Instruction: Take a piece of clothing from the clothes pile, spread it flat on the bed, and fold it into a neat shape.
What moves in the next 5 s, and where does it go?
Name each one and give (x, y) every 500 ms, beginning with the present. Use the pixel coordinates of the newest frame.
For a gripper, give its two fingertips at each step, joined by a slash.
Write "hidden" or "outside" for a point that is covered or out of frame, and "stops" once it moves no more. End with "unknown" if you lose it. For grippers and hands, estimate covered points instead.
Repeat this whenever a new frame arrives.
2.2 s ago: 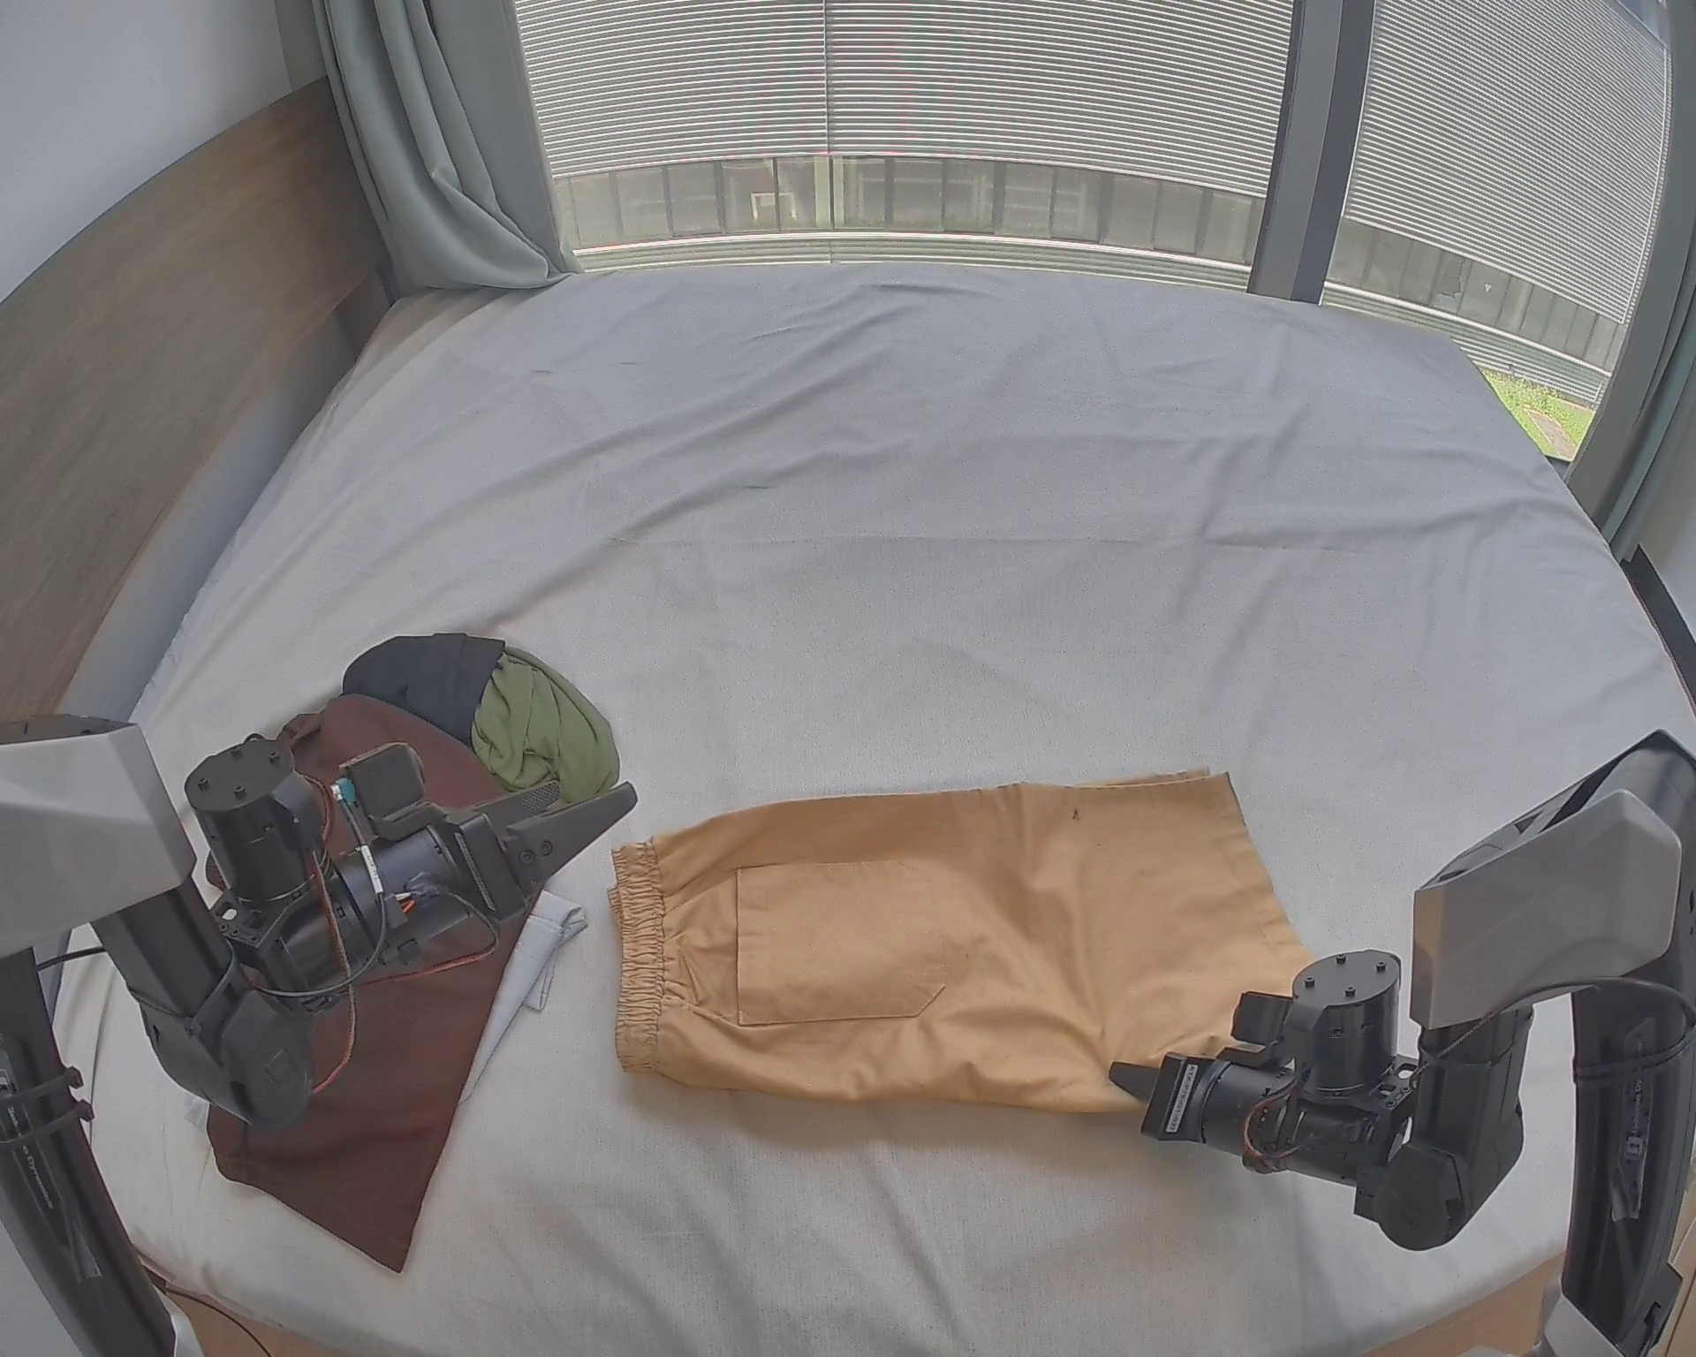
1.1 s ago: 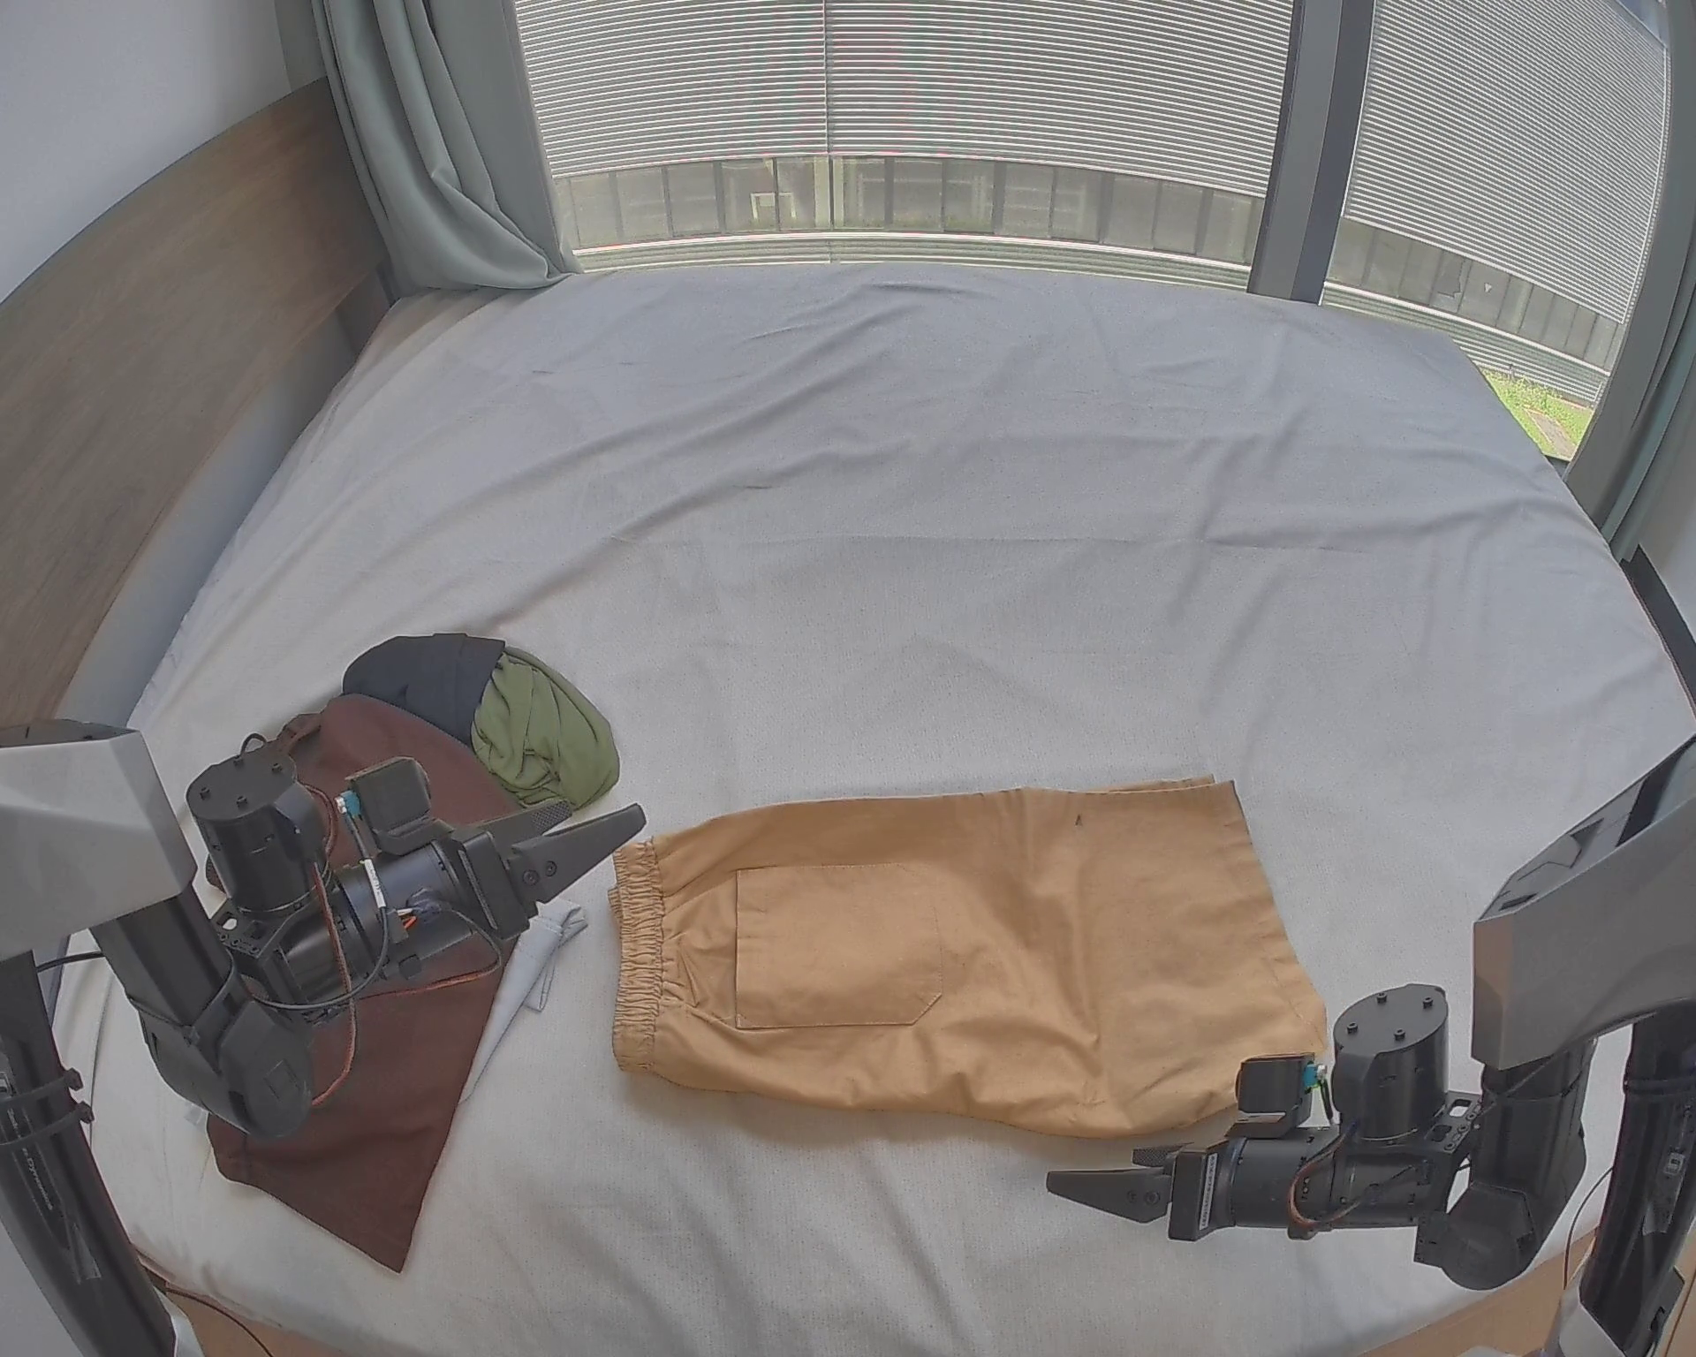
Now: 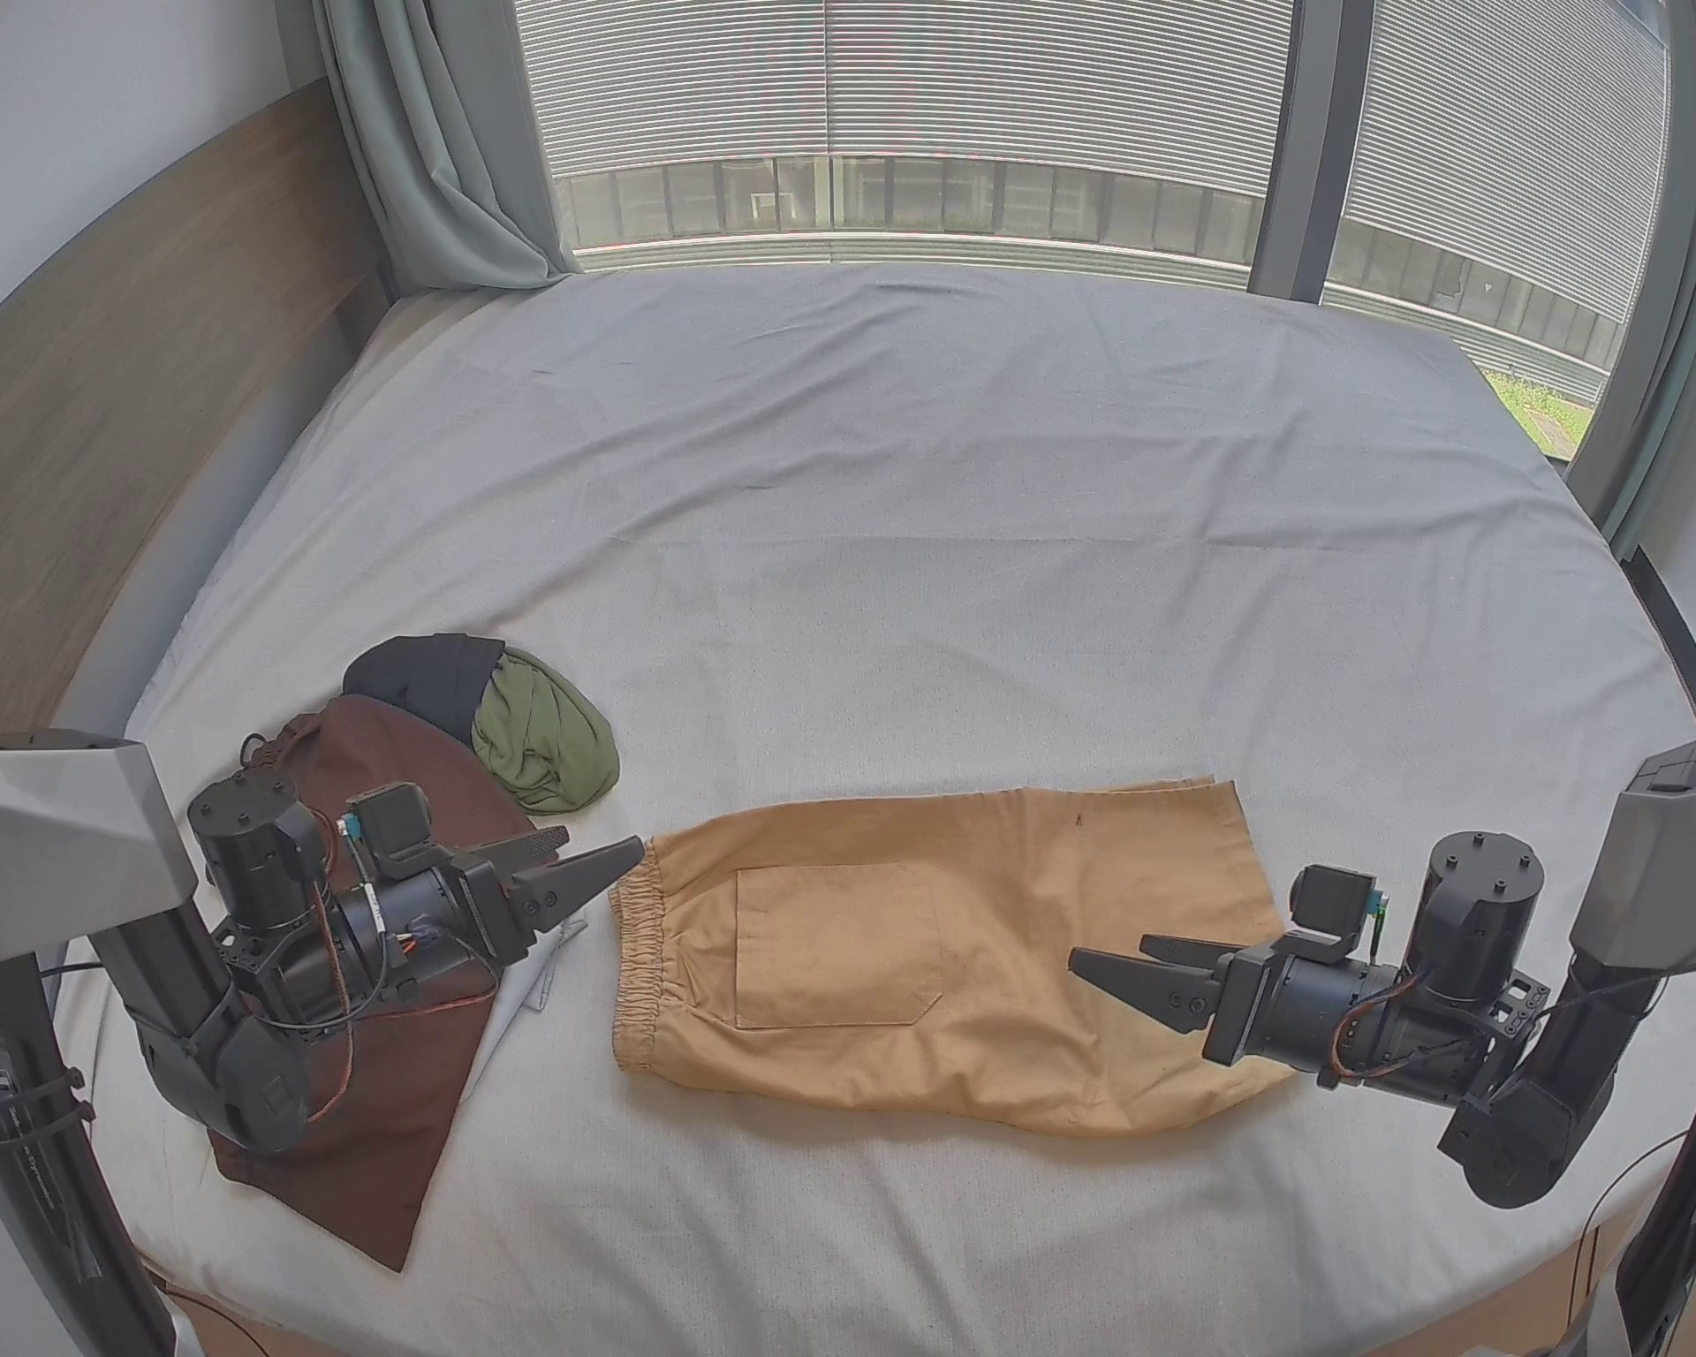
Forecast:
tan shorts: (967, 957) (967, 957) (967, 957) (967, 957) (967, 957) (967, 957) (965, 957) (956, 955) (933, 954) (911, 953) (890, 950)
robot's left gripper: (566, 836)/(638, 852) (574, 883)/(643, 891) (587, 935)/(656, 938) (615, 991)/(680, 990) (647, 994)/(701, 958) (664, 973)/(726, 933) (696, 963)/(703, 959) (685, 945)/(692, 940) (645, 928)/(653, 924) (621, 917)/(628, 914) (607, 909)/(614, 906)
robot's right gripper: (1077, 952)/(1146, 937) (1091, 937)/(1160, 925) (1085, 947)/(1154, 934) (1078, 962)/(1149, 945) (1071, 979)/(1145, 960) (1071, 981)/(1145, 962) (1071, 984)/(1145, 966) (1071, 992)/(1147, 971) stops

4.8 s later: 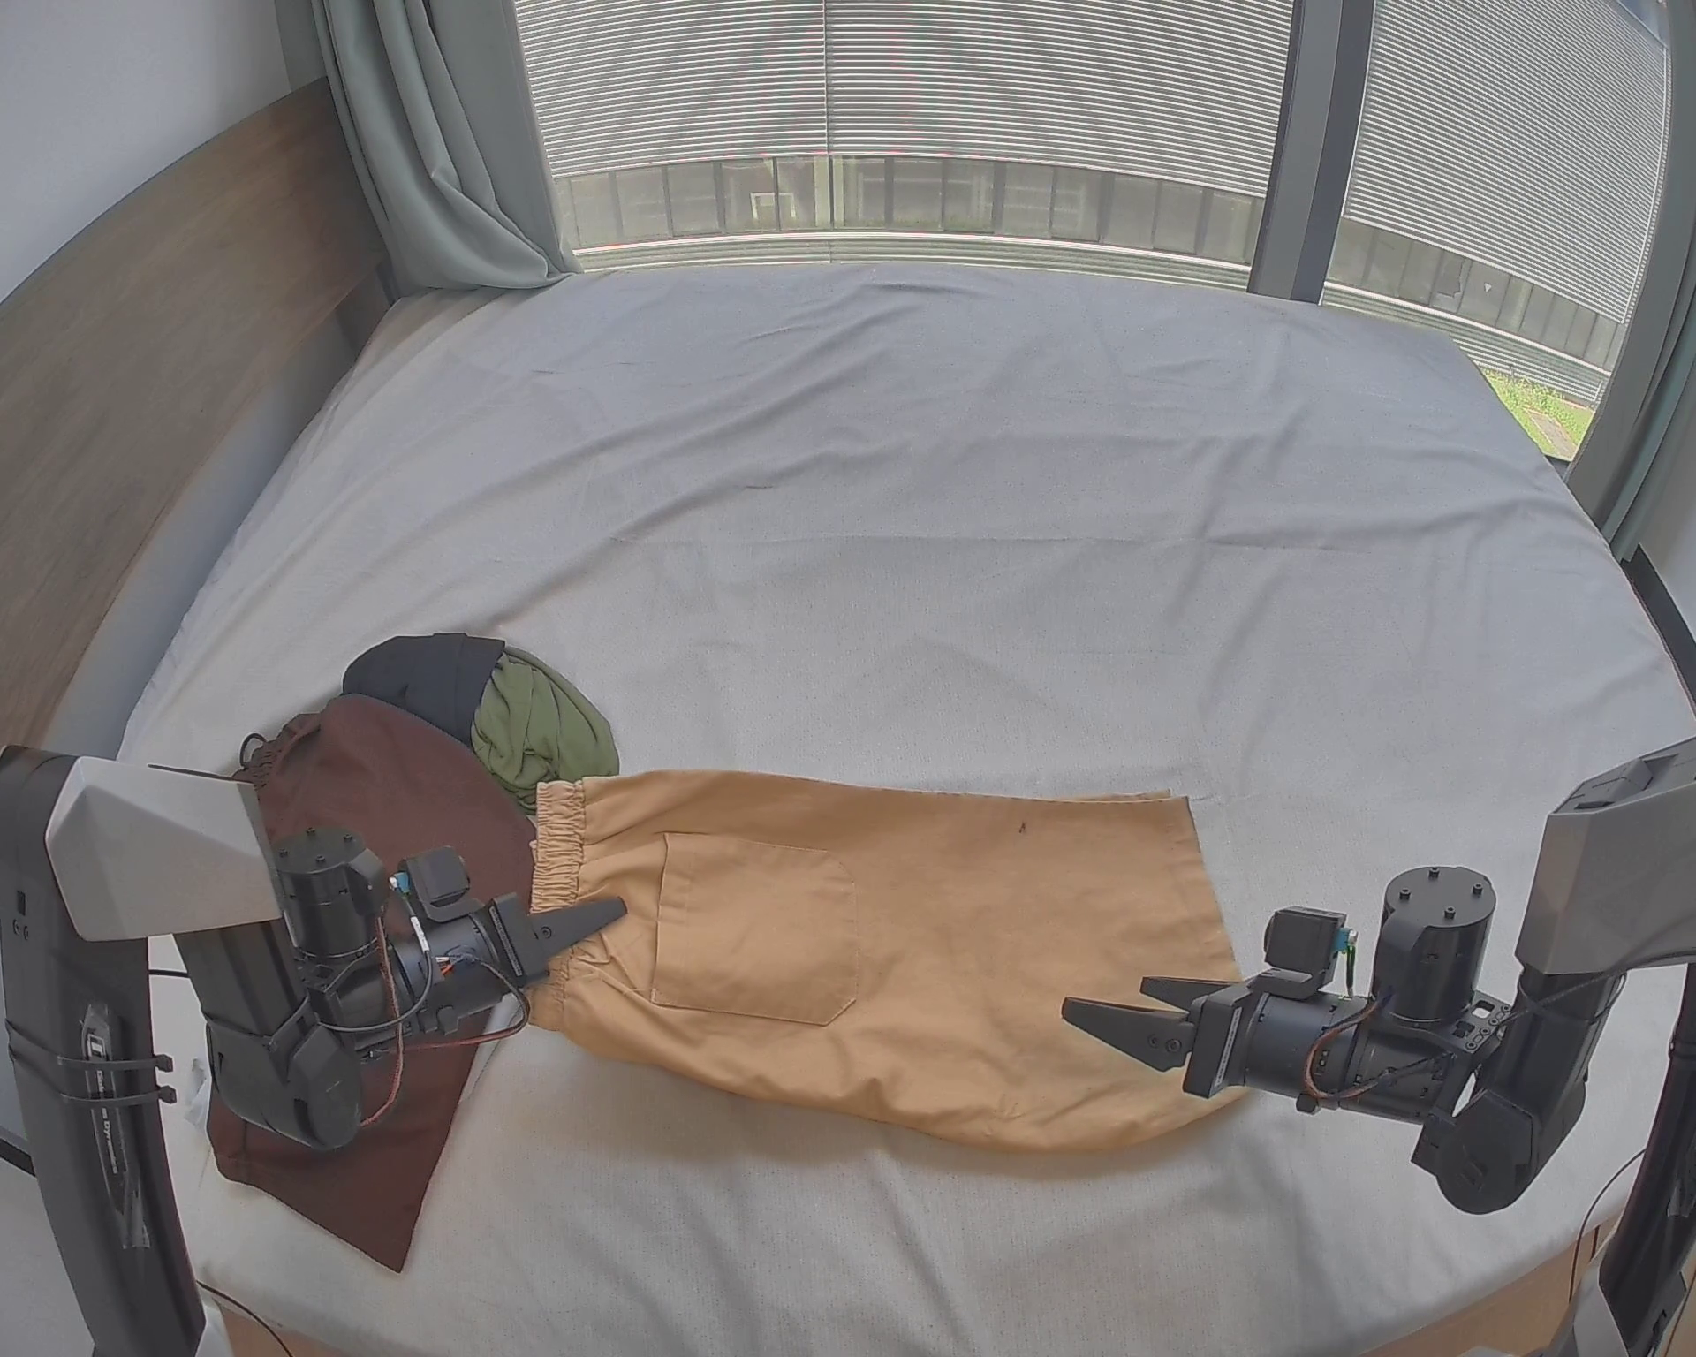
tan shorts: (898, 952) (877, 949) (845, 949) (811, 946) (825, 946) (839, 946) (864, 950) (899, 957) (918, 959) (933, 963) (949, 968)
robot's left gripper: (612, 912)/(619, 908) (589, 904)/(595, 900) (553, 898)/(559, 895) (521, 888)/(526, 885) (506, 880)/(510, 876) (556, 857)/(561, 853) (647, 853)/(654, 850) (737, 864)/(746, 861) (804, 866)/(812, 861) (870, 876)/(879, 872) (929, 912)/(937, 906)
robot's right gripper: (1068, 1001)/(1145, 979) (1065, 1008)/(1142, 986) (1066, 1007)/(1143, 986) (1066, 1008)/(1142, 986) (1066, 1008)/(1143, 985) (1070, 1001)/(1147, 976) (1071, 987)/(1148, 961) (1072, 982)/(1149, 956) (1072, 976)/(1150, 951) (1077, 946)/(1154, 924) (1085, 929)/(1161, 910)

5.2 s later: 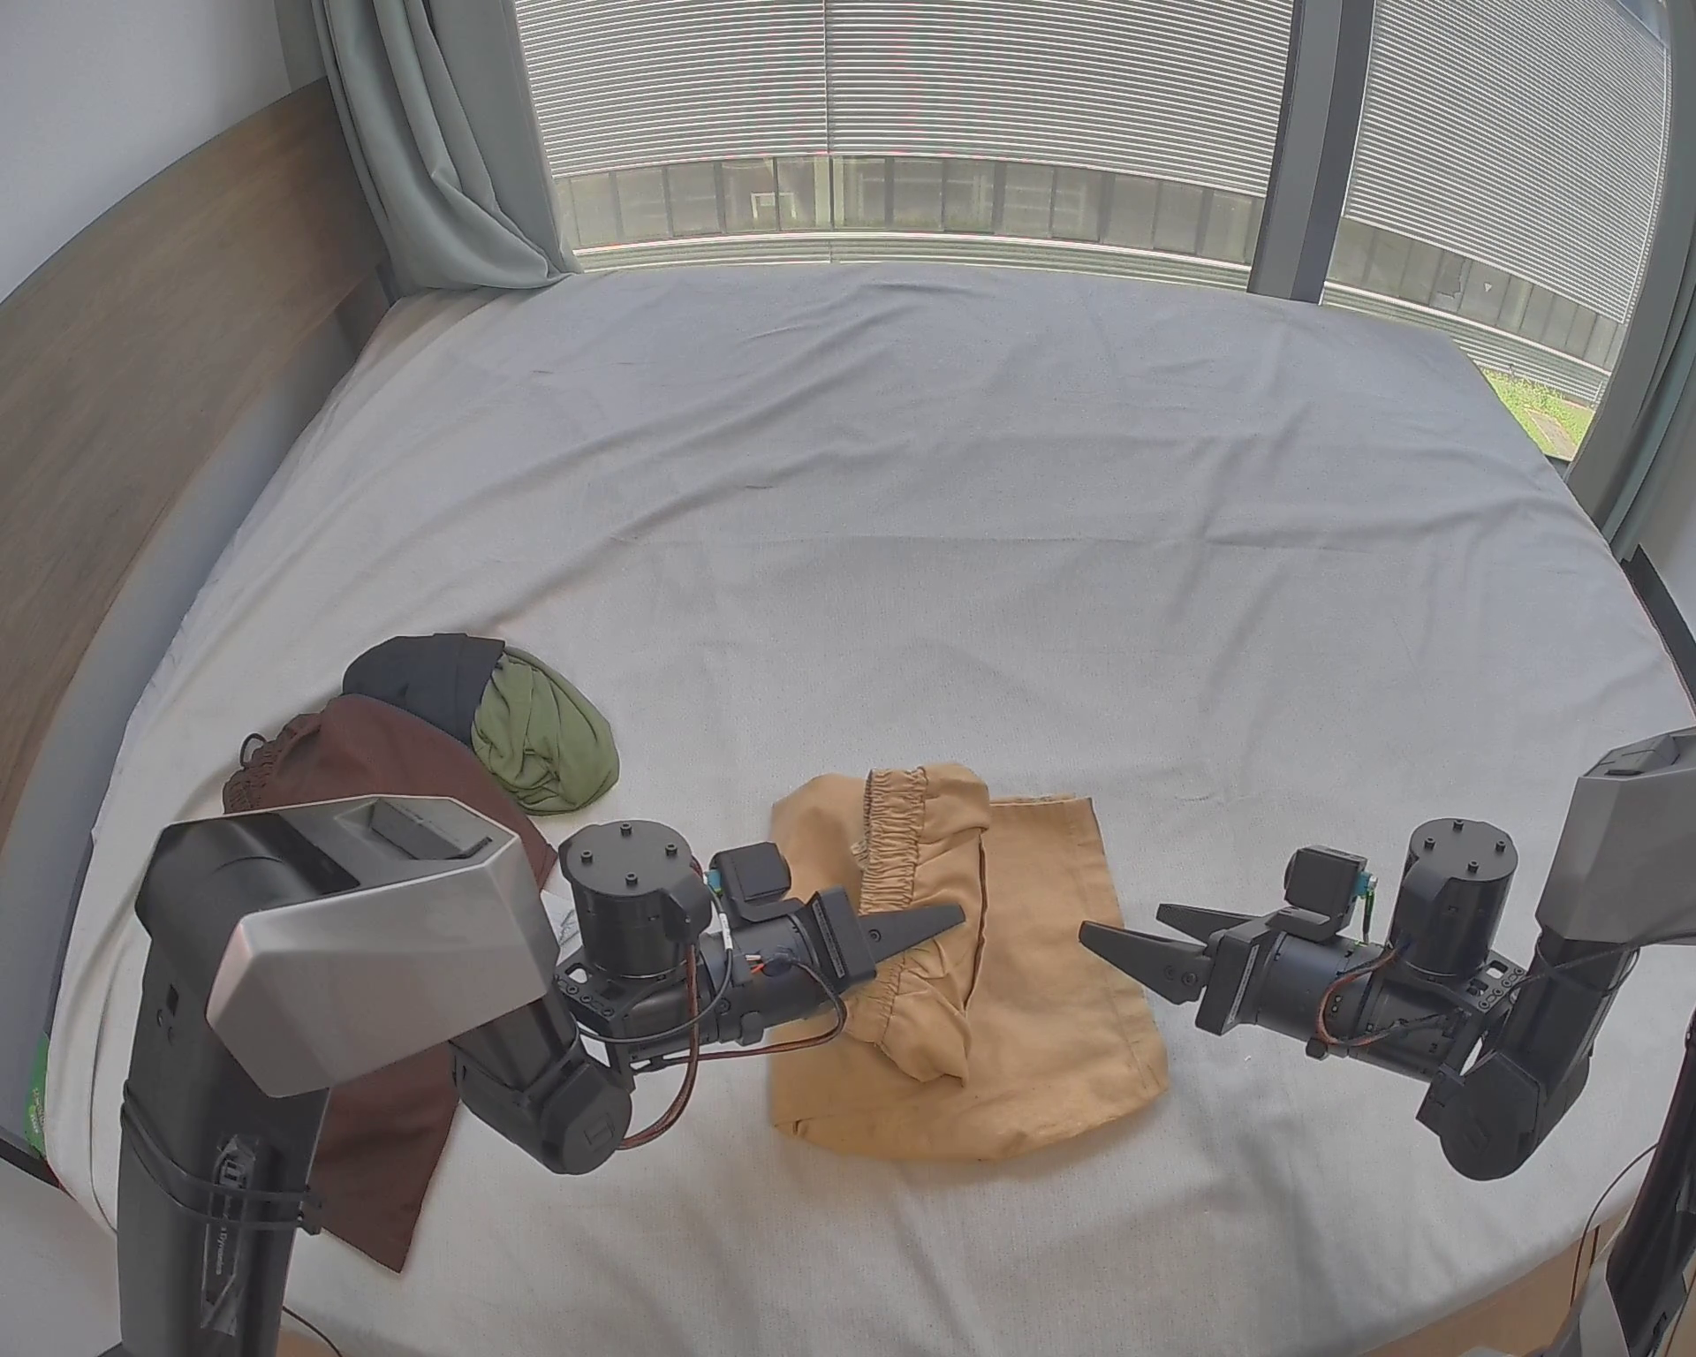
robot's left gripper: (949, 922)/(958, 916) (949, 934)/(980, 913) (922, 910)/(985, 865) (839, 907)/(898, 861) (758, 913)/(827, 885) (689, 892)/(759, 874) (671, 919)/(749, 927) (661, 928)/(738, 947) (657, 928)/(736, 956) (640, 912)/(702, 1010) (633, 907)/(695, 1009)
robot's right gripper: (1086, 925)/(1162, 906) (1086, 923)/(1162, 904) (1081, 932)/(1157, 912) (1043, 995)/(1125, 970) (1018, 1033)/(1101, 1005) (996, 1045)/(1079, 1020) (1002, 1083)/(1089, 1055) (1004, 1089)/(1090, 1063) (1005, 1089)/(1092, 1062) (1024, 1058)/(1112, 1028) (1078, 1051)/(1165, 1019)

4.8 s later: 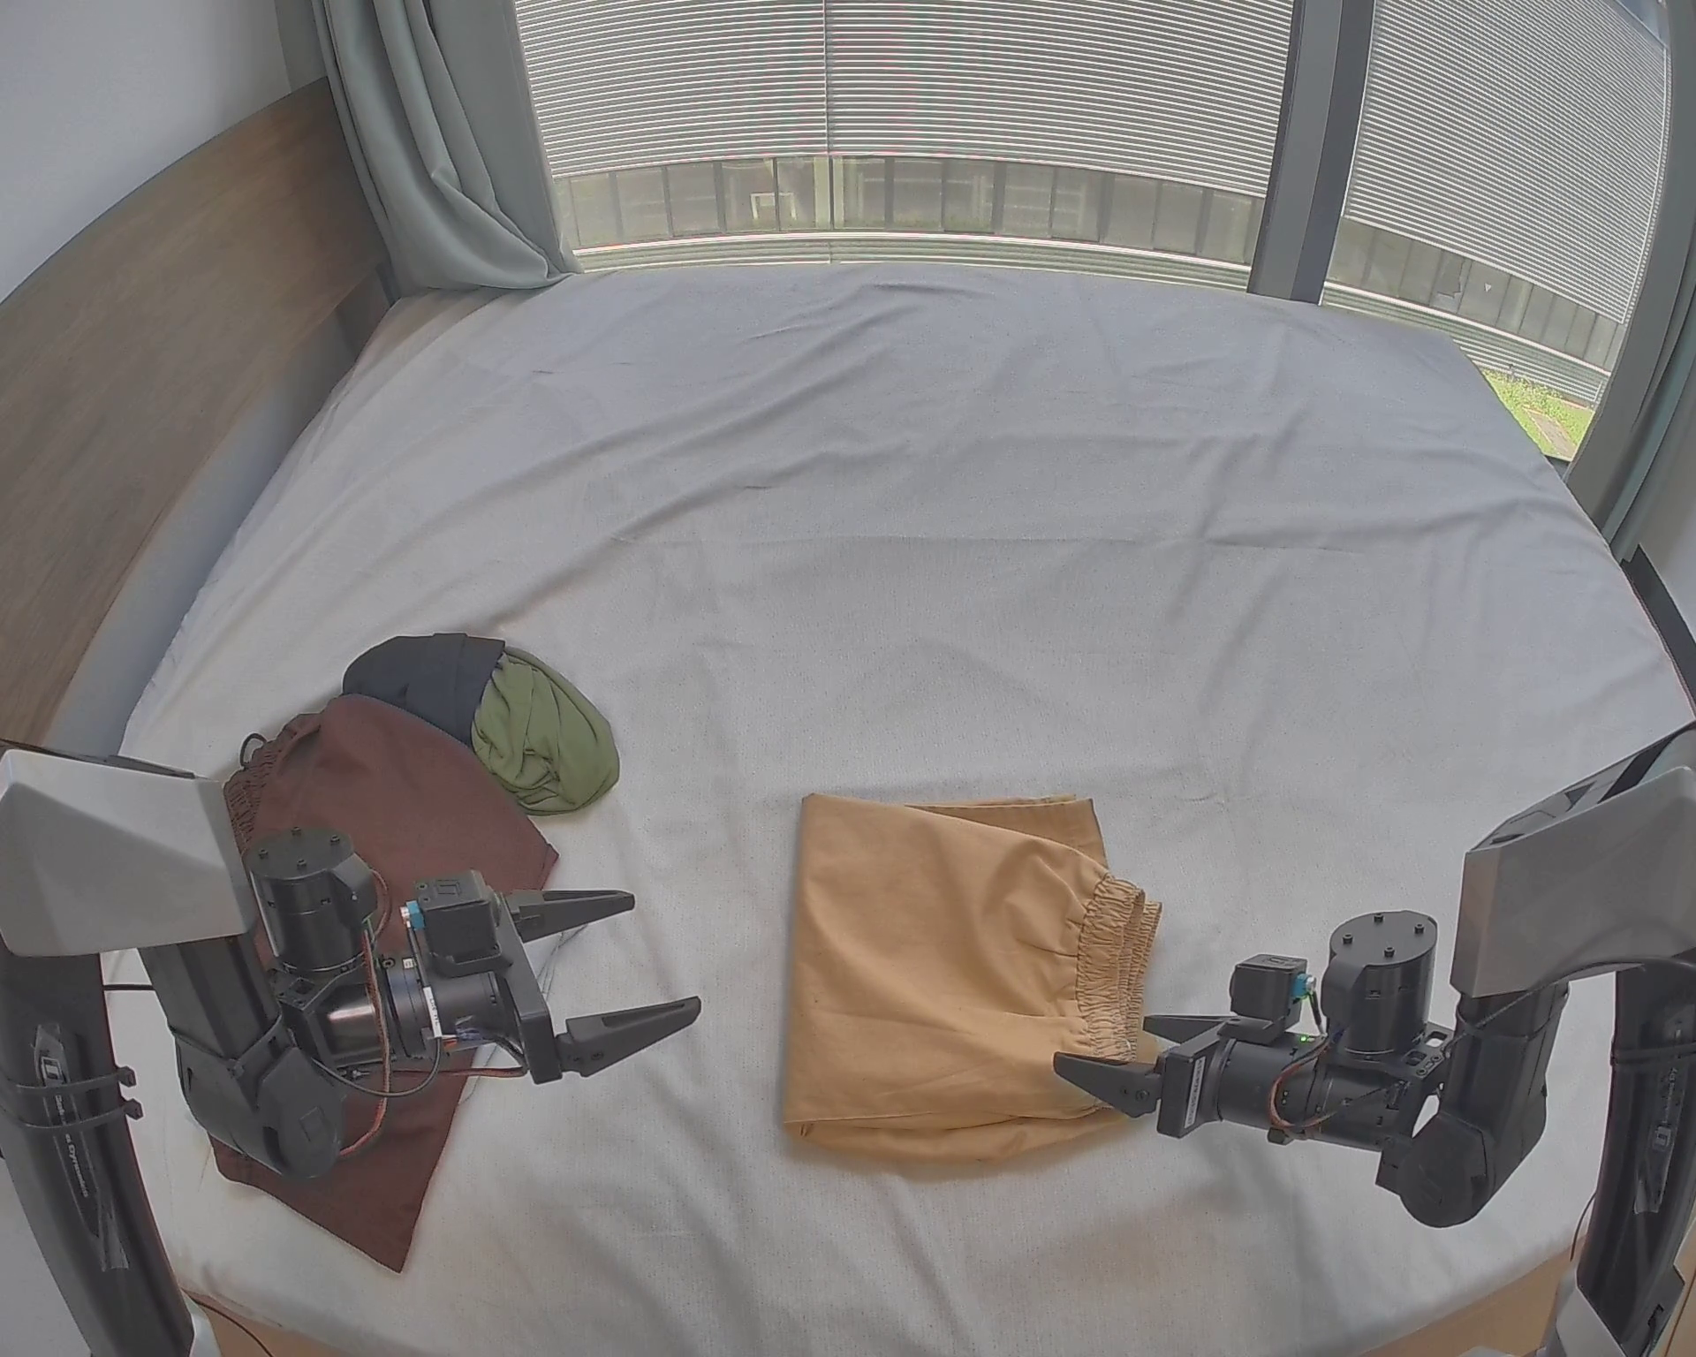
tan shorts: (965, 981) (965, 981) (965, 981) (962, 981) (962, 981) (962, 979) (960, 972) (956, 963) (951, 950) (946, 934) (943, 911)
robot's right gripper: (1059, 1054)/(1147, 1018) (1087, 1069)/(1174, 1038) (1070, 1074)/(1154, 1054) (1014, 1059)/(1095, 1060) (1010, 1063)/(1083, 1063) (1042, 1064)/(1055, 1064) (1037, 1037)/(1050, 1037) (1028, 1005)/(1041, 1004) (1015, 988)/(1028, 987) (1007, 935)/(1019, 934) (1002, 897)/(1012, 896)

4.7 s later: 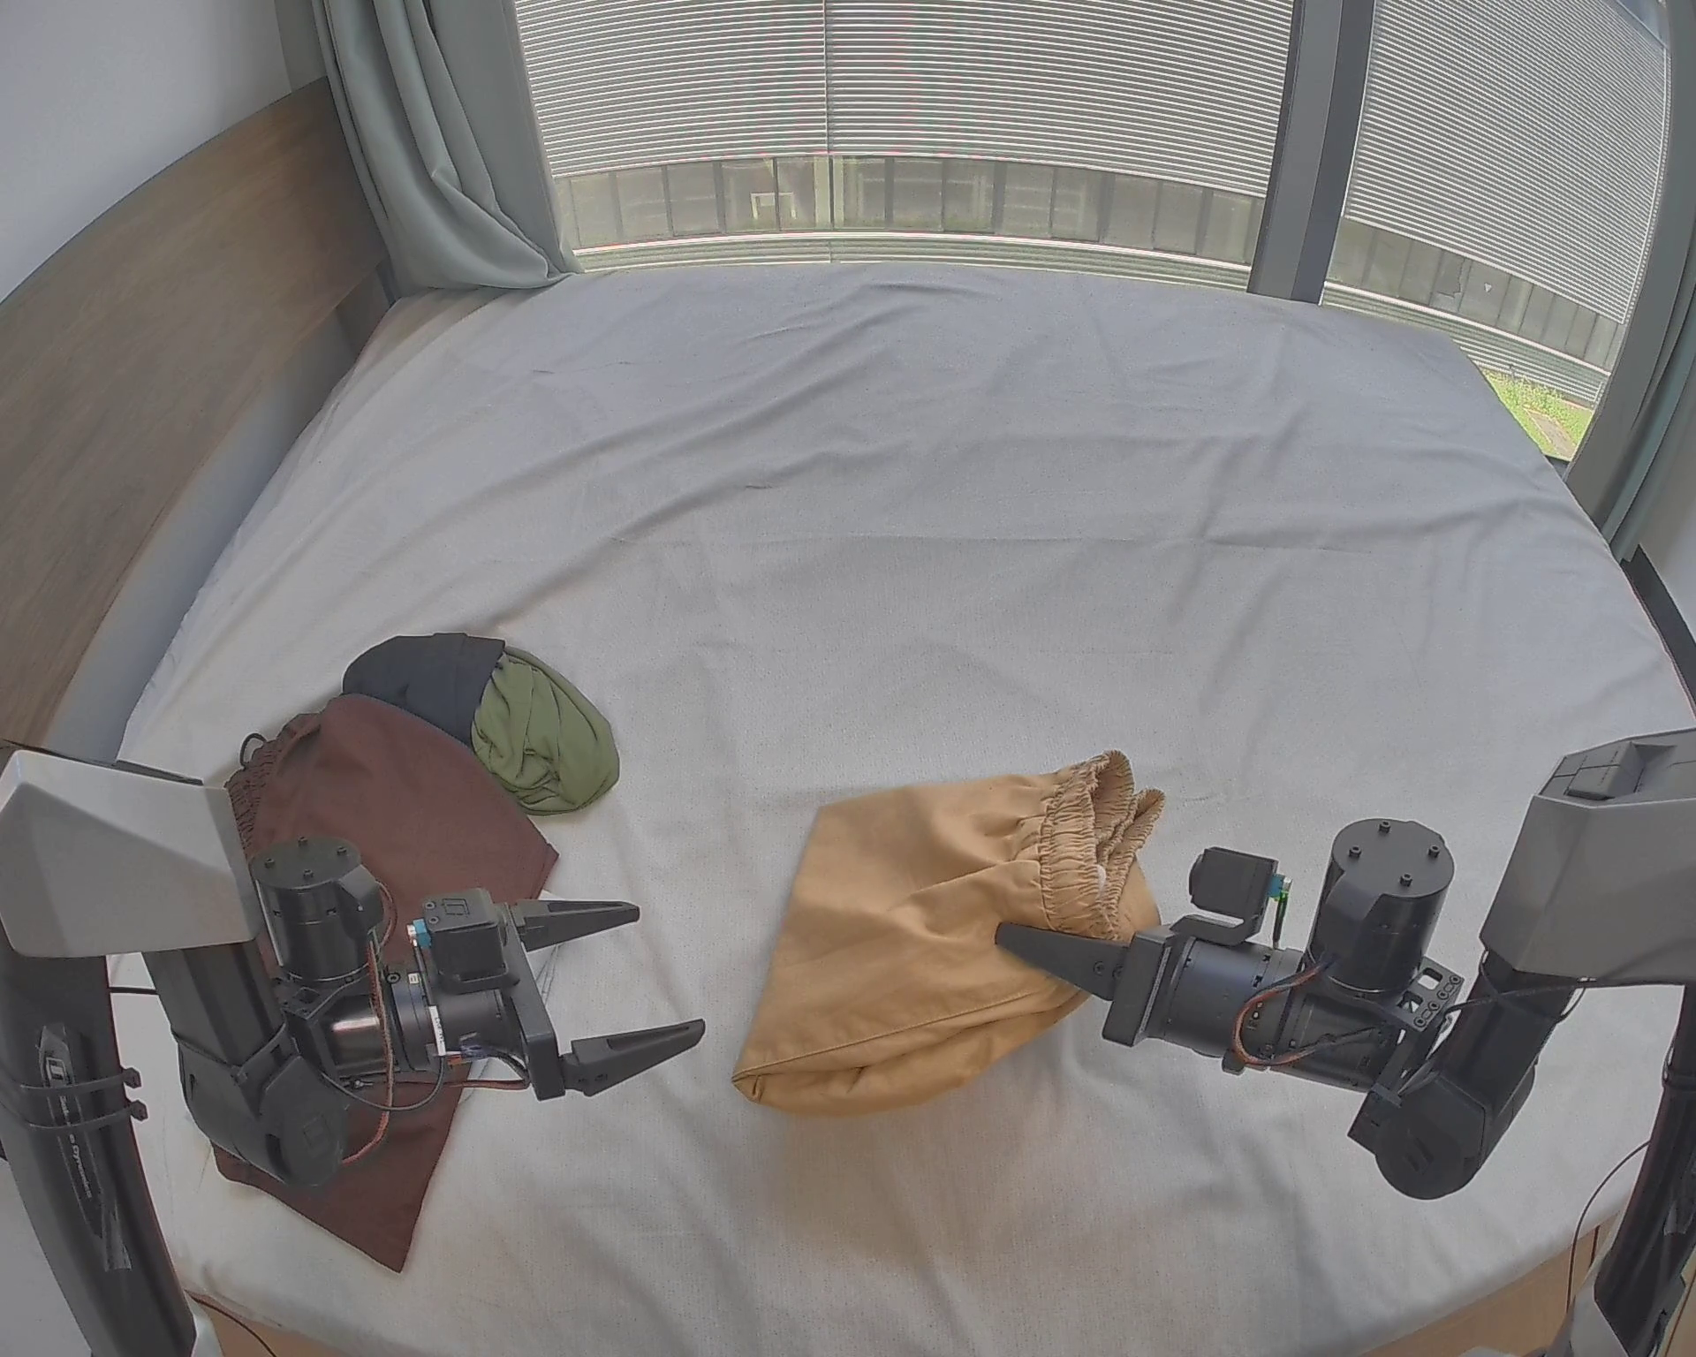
tan shorts: (943, 928) (943, 900) (945, 858) (947, 767) (923, 694) (909, 667) (911, 672) (913, 628) (910, 578) (914, 648) (919, 718)
robot's right gripper: (1001, 927)/(1013, 926) (1002, 878)/(1011, 876) (1021, 808)/(1028, 806) (1017, 716)/(1023, 716) (986, 632)/(992, 636) (961, 585)/(968, 590) (957, 628)/(964, 633) (959, 545)/(966, 552) (947, 539)/(955, 545) (953, 686)/(962, 691) (985, 761)/(993, 766)

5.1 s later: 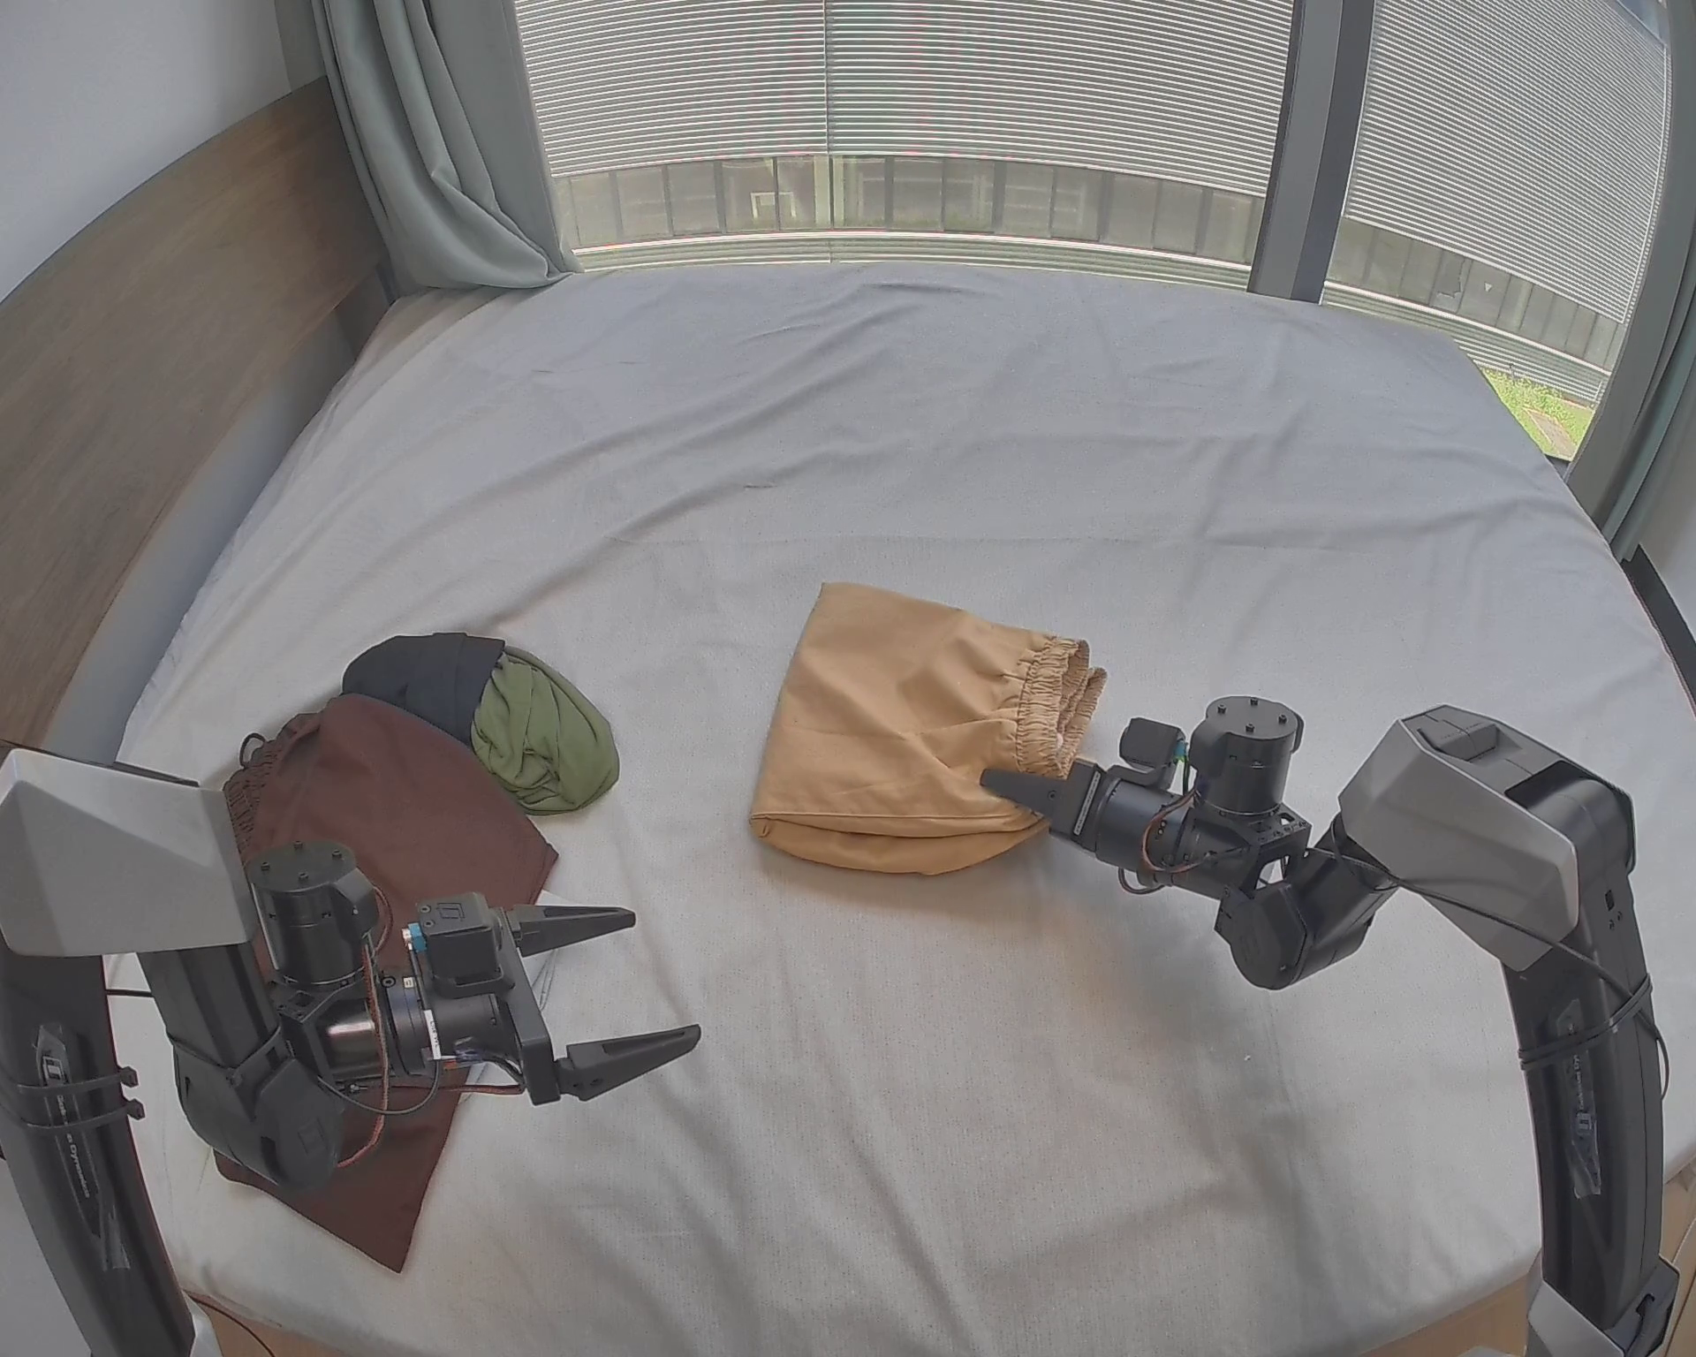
robot's right gripper: (989, 773)/(997, 778) (1000, 795)/(1009, 800) (985, 795)/(1023, 814) (1072, 783)/(1123, 808) (1092, 699)/(1140, 727) (1014, 675)/(1067, 699) (997, 726)/(1051, 742) (994, 748)/(1049, 763) (996, 725)/(1054, 739) (1025, 745)/(1085, 744) (1066, 778)/(1133, 757)

